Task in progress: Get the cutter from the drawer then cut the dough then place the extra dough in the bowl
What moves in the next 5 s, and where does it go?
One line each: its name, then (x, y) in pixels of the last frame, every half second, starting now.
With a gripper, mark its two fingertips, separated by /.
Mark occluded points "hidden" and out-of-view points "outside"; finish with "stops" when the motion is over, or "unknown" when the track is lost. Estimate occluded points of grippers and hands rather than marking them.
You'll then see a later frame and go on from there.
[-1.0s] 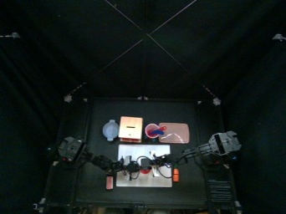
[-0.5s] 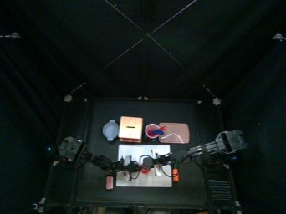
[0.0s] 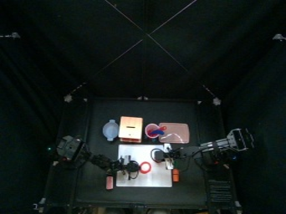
red dough ring: (145, 168) (144, 167) (144, 167) (144, 167) (144, 167) (144, 165) (140, 155) (128, 134) (113, 124) (112, 128) (111, 130)
robot's left gripper: (140, 164)/(139, 170) (140, 160)/(139, 169) (141, 157)/(141, 166) (143, 157)/(142, 166) (142, 157)/(142, 165) (142, 157)/(142, 164) (141, 151)/(140, 158) (126, 128)/(128, 134) (111, 120)/(114, 125) (110, 123)/(115, 129) (111, 124)/(116, 131)
robot's right gripper: (158, 160)/(157, 158) (160, 162)/(159, 158) (159, 164)/(158, 156) (157, 165)/(156, 157) (157, 167)/(157, 158) (157, 167)/(157, 158) (157, 167)/(157, 158) (157, 166)/(157, 158) (157, 166)/(156, 158) (157, 166)/(156, 158) (155, 166)/(154, 157)

